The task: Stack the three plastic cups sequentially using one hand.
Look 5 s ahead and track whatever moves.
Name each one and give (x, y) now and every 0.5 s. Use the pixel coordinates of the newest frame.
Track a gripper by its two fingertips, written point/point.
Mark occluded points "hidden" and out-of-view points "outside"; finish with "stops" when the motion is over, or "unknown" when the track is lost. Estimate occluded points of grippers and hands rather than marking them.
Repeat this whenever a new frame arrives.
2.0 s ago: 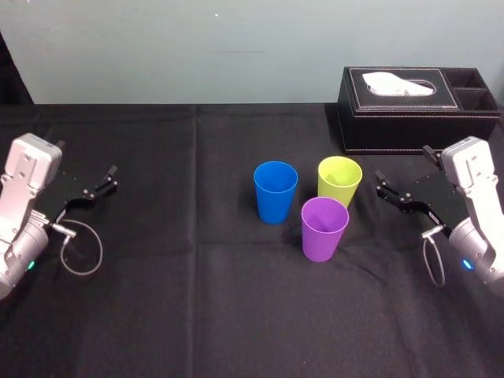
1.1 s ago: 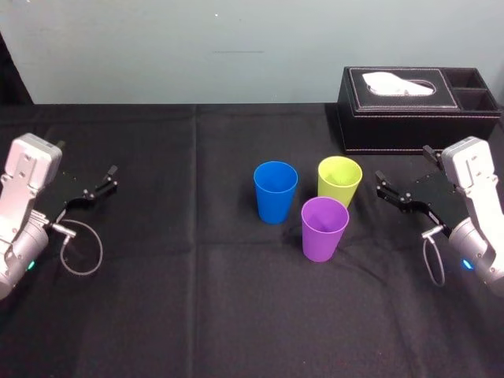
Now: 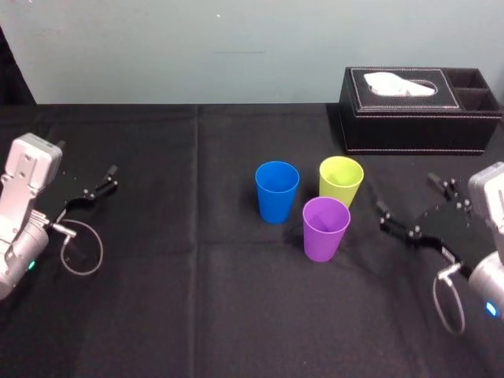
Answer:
purple plastic cup: (324, 228) (324, 228) (324, 228) (324, 228) (324, 228) (324, 228) (323, 227) (320, 222) (316, 197) (306, 167) (296, 146)
robot's right gripper: (380, 204)/(426, 180) (349, 246)/(393, 219) (318, 252)/(360, 226) (311, 245)/(353, 222) (307, 240)/(348, 218) (296, 235)/(337, 213) (296, 235)/(334, 215) (301, 232)/(330, 216) (301, 214)/(331, 196) (284, 172)/(314, 153) (274, 147)/(303, 130)

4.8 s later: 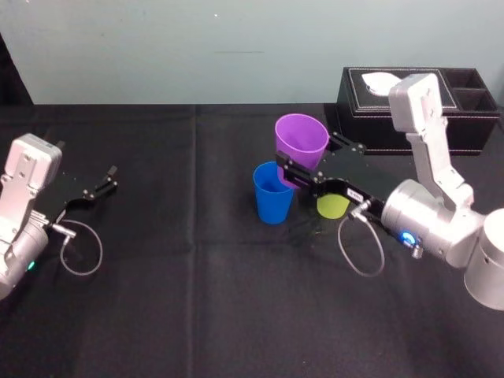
purple plastic cup: (299, 149) (291, 142) (287, 147) (284, 152) (280, 157) (278, 164) (276, 168) (275, 176) (276, 184) stops
robot's right gripper: (279, 154)/(308, 136) (271, 147)/(299, 130) (266, 153)/(294, 137) (264, 156)/(291, 140) (261, 162)/(288, 146) (260, 169)/(286, 153) (257, 175)/(283, 158) (257, 176)/(284, 158) (253, 179)/(289, 155) (256, 164)/(294, 138) (272, 183)/(312, 155)

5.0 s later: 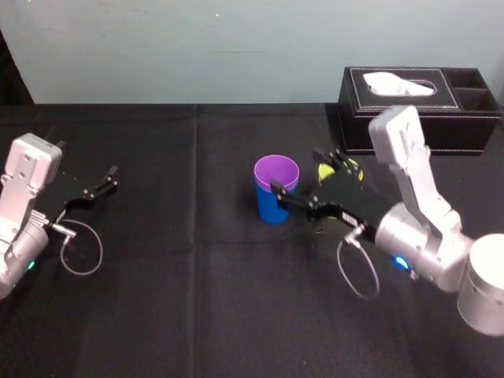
lime green plastic cup: (338, 186) (338, 186) (338, 186) (338, 186) (338, 186) (338, 186) (338, 186) (338, 185) (338, 185) (341, 182) (351, 163)
robot's right gripper: (272, 183)/(312, 155) (313, 217)/(358, 195) (338, 228)/(383, 212) (328, 216)/(370, 201) (324, 204)/(366, 190) (318, 195)/(358, 182) (312, 192)/(352, 180) (316, 191)/(349, 180) (318, 190)/(347, 181) (323, 188)/(353, 178) (332, 174)/(362, 163)

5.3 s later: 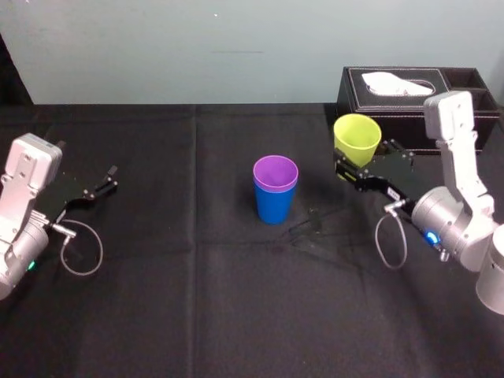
lime green plastic cup: (354, 146) (338, 110) (317, 120) (295, 130) (283, 138) (282, 142) (278, 150) (275, 156) (275, 175) (276, 179) (276, 179)
robot's right gripper: (337, 151)/(368, 140) (319, 115)/(349, 105) (265, 118)/(293, 106) (264, 135)/(292, 122) (265, 144)/(292, 132) (264, 147)/(291, 135) (262, 156)/(288, 143) (258, 165)/(284, 151) (255, 166)/(289, 149) (281, 135)/(321, 120) (319, 140)/(363, 129)

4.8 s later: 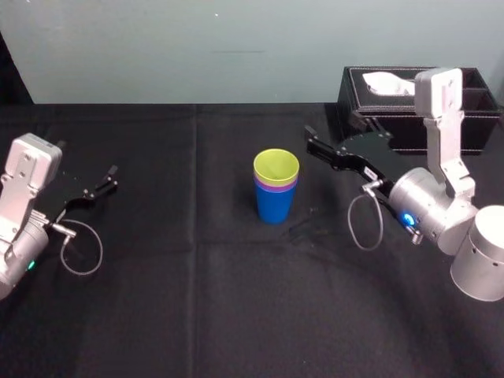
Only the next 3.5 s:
robot's right gripper: (305, 129)/(348, 116) (330, 156)/(375, 146) (333, 167)/(376, 158) stops

